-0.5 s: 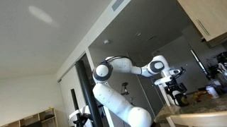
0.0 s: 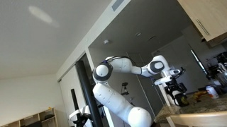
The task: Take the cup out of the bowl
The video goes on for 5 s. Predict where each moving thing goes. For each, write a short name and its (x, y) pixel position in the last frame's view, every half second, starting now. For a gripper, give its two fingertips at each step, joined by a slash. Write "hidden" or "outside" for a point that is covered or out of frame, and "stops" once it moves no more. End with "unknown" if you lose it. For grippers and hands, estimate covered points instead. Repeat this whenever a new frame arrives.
gripper: (186, 98)/(175, 99) (184, 96)/(173, 97) (164, 81)/(158, 82) (162, 70)/(159, 70) (161, 64)/(160, 64) (175, 60)/(175, 58) (192, 60)/(194, 56) (197, 62)/(201, 56) (214, 69)/(221, 63) (212, 72)/(217, 67) (213, 74)/(219, 69)

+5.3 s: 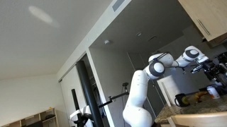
clear plastic cup: (221, 84) (221, 84) (221, 84) (223, 74) (225, 61) (226, 48) (222, 60) (218, 73) (221, 83) (224, 87) (226, 88)
gripper: (219, 82)/outside (219, 80)/(226, 76) (222, 81)/(226, 78) (225, 79)/(226, 78) outside (225, 48)/(226, 47) (218, 39)/(219, 38) (216, 65)/(217, 65) (219, 81)/(219, 81) (226, 84)/(226, 84) outside

